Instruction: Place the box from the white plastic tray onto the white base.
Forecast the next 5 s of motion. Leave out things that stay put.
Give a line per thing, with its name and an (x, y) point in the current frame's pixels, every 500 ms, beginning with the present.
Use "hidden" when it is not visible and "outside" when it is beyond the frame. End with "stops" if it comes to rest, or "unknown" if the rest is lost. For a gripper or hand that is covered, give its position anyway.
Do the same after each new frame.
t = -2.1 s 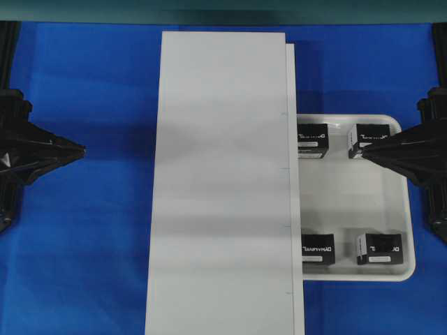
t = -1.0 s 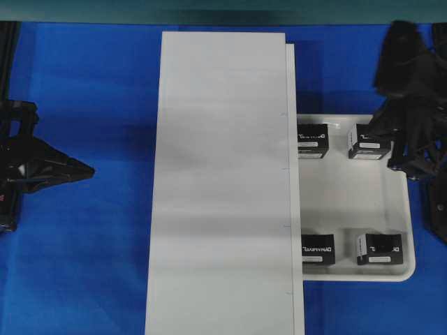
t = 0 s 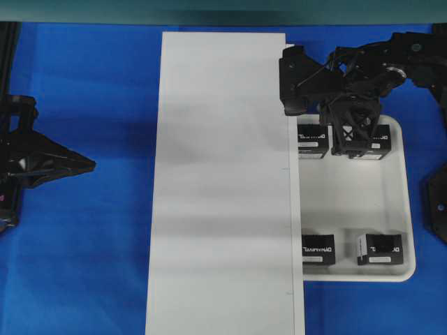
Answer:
black Dynamixel box: (312, 141) (312, 141) (312, 141) (312, 141) (312, 141) (312, 142) (326, 137) (333, 107) (315, 82) (291, 67) (280, 76)
robot's left gripper: (75, 163) (75, 159) (76, 160) (76, 160) (75, 158) (75, 158) (73, 157) (67, 154) (66, 152) stops
robot's right gripper: (326, 119) (324, 123) (319, 132) (313, 137) (310, 138) (314, 144) (331, 142) (348, 103) (322, 74) (299, 62) (282, 72)

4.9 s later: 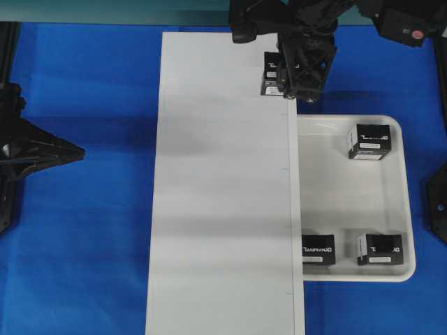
black Dynamixel box: (281, 74) (275, 86) (272, 93) stops
robot's right gripper: (284, 70) (279, 84) (275, 89) (273, 94) (273, 93) (274, 91) (274, 92) (275, 94) (269, 89) (269, 60) (301, 57)

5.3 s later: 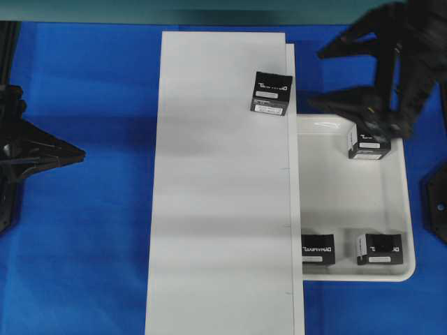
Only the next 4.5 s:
robot's left gripper: (64, 153) (53, 149) (43, 147) (41, 152) (41, 153) (42, 155) (37, 154) (20, 138) (18, 142) unknown
robot's right gripper: (332, 77) (377, 120) (387, 142) (400, 144) (399, 146) (400, 153) (408, 155) (424, 154) (420, 158) unknown

